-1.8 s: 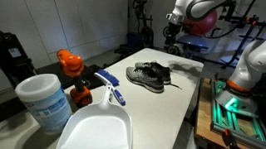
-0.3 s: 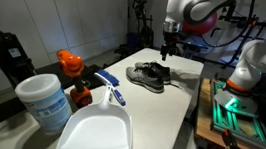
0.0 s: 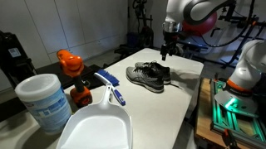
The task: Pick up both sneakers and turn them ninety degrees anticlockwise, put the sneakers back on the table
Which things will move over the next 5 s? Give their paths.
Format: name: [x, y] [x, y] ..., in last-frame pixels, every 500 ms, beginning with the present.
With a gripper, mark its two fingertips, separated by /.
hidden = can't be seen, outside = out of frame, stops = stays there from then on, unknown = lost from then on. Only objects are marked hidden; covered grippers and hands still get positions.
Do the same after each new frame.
grey left-foot sneaker: [146, 79] [146, 79] [146, 79] [146, 79] [147, 78] [147, 77] [148, 73] [150, 69] [154, 62] [158, 56] [162, 54]
grey right-foot sneaker: [154, 72] [154, 72] [154, 72] [154, 72] [154, 72] [155, 71] [156, 69] [157, 65] [158, 57] [159, 48] [159, 45]
gripper: [170, 56]/[164, 60] [166, 58]/[160, 63] [164, 66]/[158, 71] [162, 68]/[156, 74] [162, 70]/[156, 76] [159, 73]/[157, 76] [159, 74]/[157, 75] [161, 66]/[160, 67] [167, 52]/[166, 53] [170, 47]/[169, 49] [171, 48]/[171, 50]

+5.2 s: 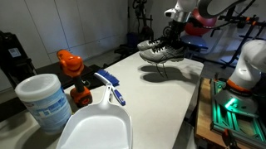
grey left-foot sneaker: [163, 54] [163, 55] [161, 59] [158, 62] [159, 67] [160, 70] [160, 71] stops
grey right-foot sneaker: [158, 46] [157, 46] [153, 49] [148, 52] [148, 59] [148, 63] [148, 64] [148, 66] stops
gripper: [171, 47]/[171, 49] [171, 47]/[172, 49] [166, 49]/[168, 51] [159, 52]/[161, 53] [160, 58]/[162, 59] [161, 60]/[163, 61] [160, 61]/[162, 62] [158, 61]/[162, 64] [154, 53]/[163, 59] [165, 39]/[173, 45] [173, 33]/[177, 39]

